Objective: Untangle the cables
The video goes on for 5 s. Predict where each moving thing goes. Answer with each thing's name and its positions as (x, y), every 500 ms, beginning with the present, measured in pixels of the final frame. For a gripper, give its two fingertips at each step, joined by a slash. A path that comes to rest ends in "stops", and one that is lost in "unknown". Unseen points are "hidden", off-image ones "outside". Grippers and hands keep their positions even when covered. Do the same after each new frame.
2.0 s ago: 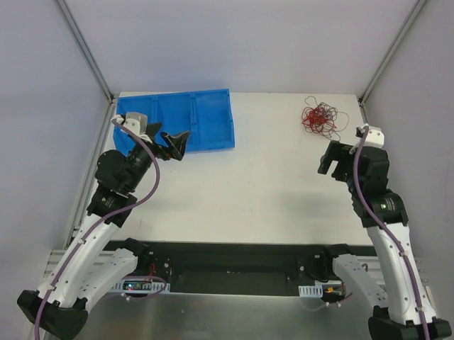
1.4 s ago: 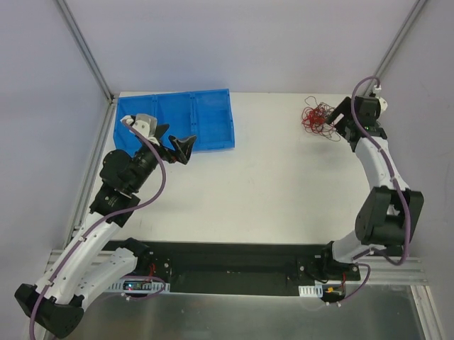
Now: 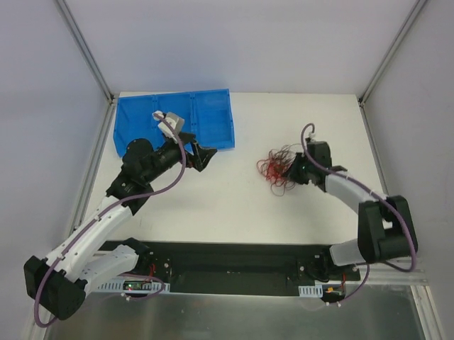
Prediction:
red cable: (276, 169) (271, 196) (272, 202) (273, 202) (274, 201) (292, 170) (304, 157) (305, 158) (299, 197) stops
thin black cable: (282, 163) (276, 186) (276, 191) (275, 193) (276, 191) (298, 156) (315, 139) (330, 132) (302, 169) (296, 177) (294, 179)
thin brown cable: (279, 171) (275, 197) (275, 203) (277, 203) (278, 202) (291, 180) (297, 172) (296, 179) (290, 201) stops
thin dark purple cable: (279, 168) (273, 192) (273, 198) (274, 198) (274, 197) (290, 177) (298, 170) (297, 178) (292, 198) stops
robot's left gripper: (196, 135)/(216, 148) (241, 171)/(253, 184) (253, 190)/(261, 203) (247, 183)/(257, 198) (247, 182)/(256, 197) (245, 179)/(255, 195) (244, 177)/(254, 192) (242, 172)/(253, 188) (241, 162)/(252, 186) (272, 145)/(283, 164) (299, 143)/(307, 164)
robot's right gripper: (285, 175)/(285, 175) (276, 204)/(285, 205) (287, 193)/(301, 198) (276, 168)/(287, 180) (278, 167)/(278, 167) (307, 105)/(307, 105) (302, 136)/(302, 136) (389, 48)/(389, 48) (304, 112)/(304, 112) (291, 135)/(291, 135) (288, 142)/(288, 142)

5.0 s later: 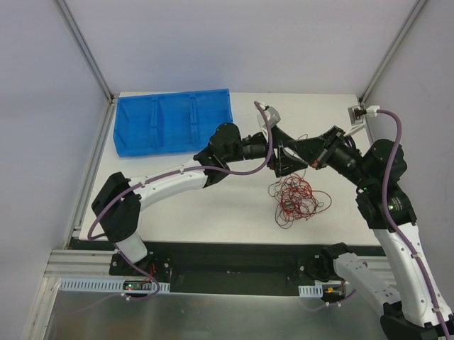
red cable: (299, 197) (299, 197) (299, 199) (297, 200) (294, 200) (307, 199) (317, 199) (322, 201) stops
thin black cable: (294, 179) (290, 178) (279, 176) (273, 175) (256, 135) (238, 134) (222, 137) (209, 146) (206, 161) (210, 192) (212, 178)
thin brown cable: (290, 202) (290, 202) (290, 202) (290, 202) (288, 200) (298, 196) (305, 194) stops
thin dark purple cable: (292, 199) (292, 199) (292, 199) (291, 199) (290, 198) (300, 195) (308, 195) (310, 196) stops
robot's left gripper: (299, 143)/(308, 164) (300, 146)/(300, 146) (276, 141)/(276, 142) (272, 146)/(273, 146) (217, 88)/(218, 89) (146, 64)/(147, 65) (67, 67)/(68, 68) (98, 85)/(99, 85) (185, 134)/(186, 134) (207, 149)/(207, 149) (209, 143)/(209, 144)
robot's right gripper: (288, 142)/(288, 142) (288, 147)/(290, 147) (284, 161)/(302, 161) (266, 171)/(284, 173) (280, 179)/(298, 186) (308, 182)/(313, 185) (324, 187)/(327, 190) (318, 177)/(331, 187) (305, 174)/(327, 182) (255, 182)/(272, 178) (228, 187)/(241, 179)

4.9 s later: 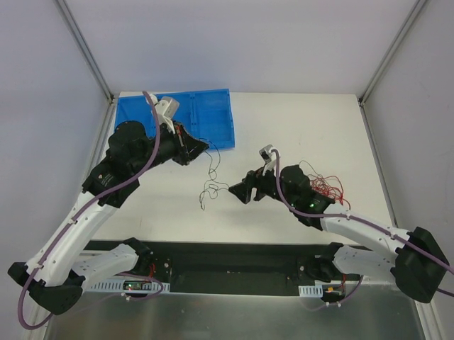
thin black cable: (212, 176) (211, 187) (210, 179) (216, 179) (217, 159) (204, 159) (225, 181) (216, 199) (204, 200) (209, 206) (216, 210)
robot's left gripper: (208, 144)/(209, 144) (210, 140)/(210, 140) (211, 138)/(211, 138) (211, 138)/(211, 138) (191, 116)/(191, 116) (190, 92)/(191, 92) (216, 145)/(216, 145) (208, 158)/(208, 158) (218, 171)/(218, 172) (202, 185)/(224, 193) (195, 199)/(216, 210)
robot's right gripper: (229, 188)/(242, 180) (228, 187)/(240, 178) (223, 199)/(237, 185) (217, 181)/(233, 173) (234, 177)/(246, 175) (248, 182)/(269, 180) (270, 178)/(294, 177) (287, 176)/(313, 178) (293, 183)/(317, 187) (293, 188)/(317, 192) (292, 192)/(314, 195)

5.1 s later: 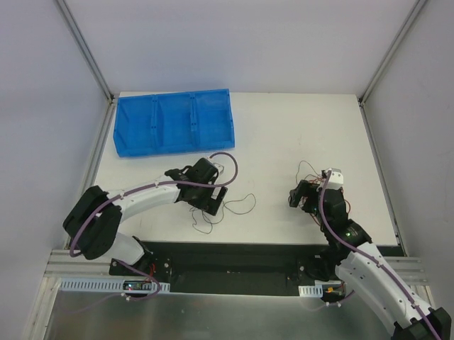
thin black cable: (217, 210) (219, 210) (227, 211) (230, 207) (226, 191) (222, 166) (217, 144) (212, 122) (211, 126) (210, 131) (209, 132)
robot's left gripper: (195, 201)/(216, 212) (205, 205)/(227, 214) (213, 204)/(235, 211) (220, 203)/(227, 205) (221, 185)/(221, 186) (210, 126)/(211, 126) (212, 102)/(212, 102) (201, 109)/(201, 109) (204, 115)/(205, 115) (204, 119)/(216, 122) (207, 112)/(224, 114)

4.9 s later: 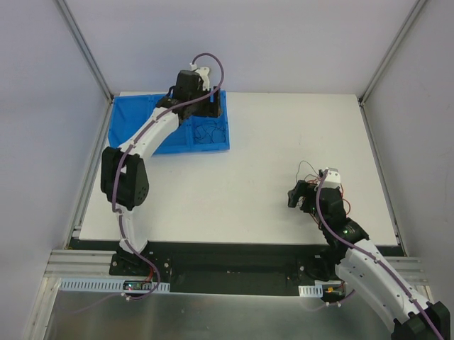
red cable: (325, 201) (325, 201) (302, 200) (288, 199) (284, 199) (282, 199) (288, 195) (296, 191) (295, 193) (294, 191) (289, 186)
thin brown cable: (309, 193) (309, 193) (290, 194) (276, 192) (273, 191) (277, 183) (304, 156) (322, 144) (312, 151) (324, 128) (335, 120)
thin dark purple cable: (312, 196) (312, 196) (291, 196) (276, 194) (271, 193) (270, 191) (280, 186) (289, 186) (288, 185) (286, 180) (283, 178)
robot's left gripper: (205, 110)/(222, 112) (219, 141)/(236, 150) (236, 156)/(250, 167) (238, 161)/(250, 170) (239, 164)/(252, 172) (239, 163)/(252, 172) (234, 153)/(249, 165) (225, 141)/(241, 156) (264, 150)/(275, 174) (311, 149)/(319, 160) (276, 164)/(281, 168)
robot's right gripper: (290, 192)/(312, 195) (323, 179)/(345, 192) (288, 194)/(303, 199) (262, 200)/(280, 196) (286, 179)/(298, 187) (296, 168)/(296, 168) (345, 100)/(345, 100) (381, 53)/(381, 53) (343, 82)/(343, 82) (361, 68)/(361, 68) (437, 15)/(437, 15)

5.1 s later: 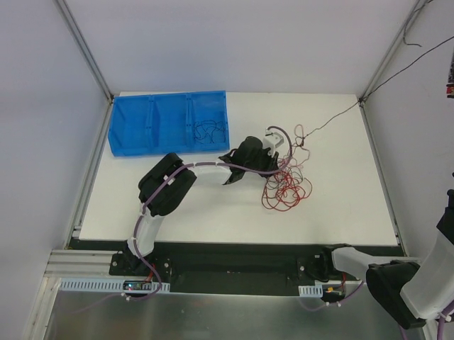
red cable: (287, 184) (286, 184) (279, 188) (269, 195) (262, 200) stops
thin brown cable: (337, 120) (340, 130) (334, 146) (304, 173) (278, 196) (277, 196) (276, 197) (274, 197) (271, 199) (266, 202) (262, 204)
thin dark purple cable: (282, 177) (282, 177) (274, 181) (262, 188) (252, 193) (252, 193) (254, 185) (257, 175) (261, 146) (263, 119) (265, 96)
robot's left gripper: (277, 168)/(278, 169) (272, 171)/(273, 171) (261, 179)/(261, 180) (262, 176)/(262, 176) (253, 183)/(261, 191) (247, 174)/(259, 185) (246, 163)/(254, 178) (251, 163)/(251, 164) (258, 118)/(258, 118) (251, 70)/(252, 70) (246, 79)/(246, 79)
robot's right gripper: outside outside outside (369, 109)/(369, 109) (336, 174)/(336, 174) (326, 178)/(328, 178) (319, 183)/(324, 185) (303, 184)/(326, 188) (264, 175)/(281, 168) (291, 187)/(315, 191) (275, 182)/(296, 180)

